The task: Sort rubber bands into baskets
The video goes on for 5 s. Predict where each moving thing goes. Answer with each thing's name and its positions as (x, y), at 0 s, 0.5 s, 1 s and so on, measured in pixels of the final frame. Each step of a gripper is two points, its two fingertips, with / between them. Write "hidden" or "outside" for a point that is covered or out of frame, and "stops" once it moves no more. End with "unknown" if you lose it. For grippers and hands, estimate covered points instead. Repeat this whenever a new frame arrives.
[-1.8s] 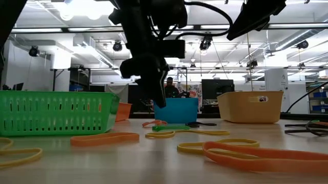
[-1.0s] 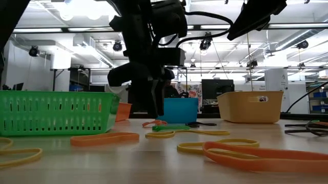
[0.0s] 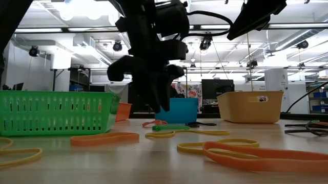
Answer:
robot's left gripper: (165, 110)/(158, 111) (165, 107)/(156, 108) (161, 109)/(151, 111) (159, 112)/(149, 113) (160, 111)/(149, 113) (159, 111)/(149, 113) (160, 111)/(149, 113) (157, 114)/(147, 116) (157, 118)/(148, 119) stops

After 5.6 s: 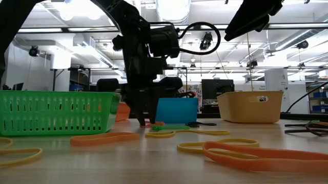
orange rubber band: (152, 124) (151, 123) (151, 122) (151, 123) (152, 123) (153, 123) (152, 115) (144, 86) (127, 73) hidden hidden
robot's left gripper: (151, 125)/(144, 126) (147, 126)/(147, 126) (152, 120)/(146, 121) (151, 116)/(145, 117) (149, 116)/(143, 117) (147, 128)/(141, 128) (143, 120)/(143, 120) (136, 66)/(136, 66) (116, 74)/(116, 74) (106, 93)/(106, 93) (111, 97)/(111, 97)
robot's right gripper: (227, 34)/(227, 38) (227, 34)/(227, 38) (227, 34)/(227, 39) (227, 34)/(227, 39) (227, 34)/(227, 39) (227, 35)/(227, 39) (227, 35)/(227, 39) (227, 35)/(227, 39) (221, 37)/(222, 40) (203, 49)/(206, 50) (194, 51)/(196, 53)

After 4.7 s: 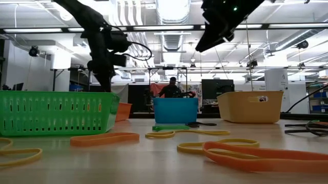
robot's left gripper: (109, 94)/(109, 94) (112, 97)/(111, 97) (114, 93)/(114, 92) (124, 60)/(123, 58) (119, 45)/(118, 43) (121, 51)/(121, 50) (123, 54)/(123, 54) stops
robot's right gripper: (197, 50)/(200, 51) (194, 51)/(196, 52) (194, 53)/(197, 56) (194, 43)/(195, 48) (201, 75)/(202, 77) (205, 106)/(207, 104) (199, 116)/(202, 113) (201, 121)/(204, 118) (199, 119)/(202, 117) (202, 107)/(204, 106) (198, 119)/(201, 117)

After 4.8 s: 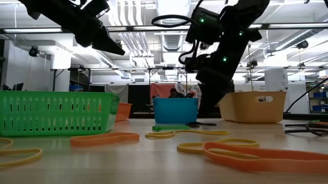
black rubber band: (200, 124) (200, 124) (200, 124) (188, 99) (153, 55) (99, 56) (56, 67) (69, 88) hidden hidden hidden
robot's left gripper: (124, 53)/(124, 53) (124, 53)/(124, 53) (124, 52)/(124, 53) (124, 50)/(125, 50) (123, 19)/(122, 18) outside outside (108, 1)/outside (104, 23)/(103, 21) (106, 29)/(104, 27) (112, 23)/(111, 21)
robot's right gripper: (200, 116)/(203, 114) (199, 121)/(201, 118) (200, 126)/(200, 126) (186, 78)/(186, 78) (151, 25)/(151, 25) (108, 4)/(108, 4) (71, 40)/(71, 40) (82, 67)/(87, 70) (144, 61)/(145, 65) (186, 99)/(183, 99) (174, 115)/(173, 113)

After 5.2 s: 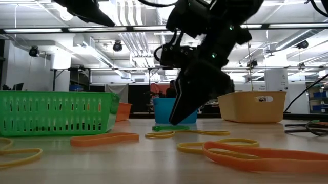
green rubber band: (171, 128) (178, 105) (186, 81) (192, 63) hidden hidden hidden hidden hidden hidden hidden
robot's left gripper: (113, 25)/(112, 24) (115, 29)/(114, 28) (115, 30)/(114, 29) (115, 30)/(114, 29) (115, 30)/(114, 28) (114, 30)/(114, 28) (32, 38)/(25, 29) outside outside outside outside
robot's right gripper: (173, 121)/(172, 119) (173, 127)/(173, 127) (167, 95)/(167, 96) (205, 55)/(205, 55) (246, 70)/(246, 70) (239, 69)/(244, 68) (208, 41)/(212, 42) stops

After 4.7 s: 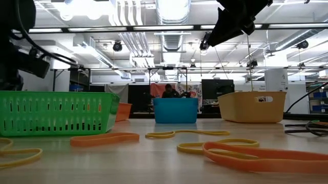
robot's left gripper: outside outside outside (23, 83)/(23, 83) (23, 85)/(21, 85) (20, 111)/(9, 115) (17, 122)/(8, 126) (16, 128)/(15, 129) (25, 94)/(25, 94) (9, 87)/(9, 87) outside
robot's right gripper: (209, 43)/(212, 44) (209, 43)/(211, 44) (209, 43)/(211, 44) (210, 44)/(212, 45) (210, 47)/(213, 48) (212, 52)/(215, 52) (213, 53)/(215, 54) (215, 55)/(216, 56) stops

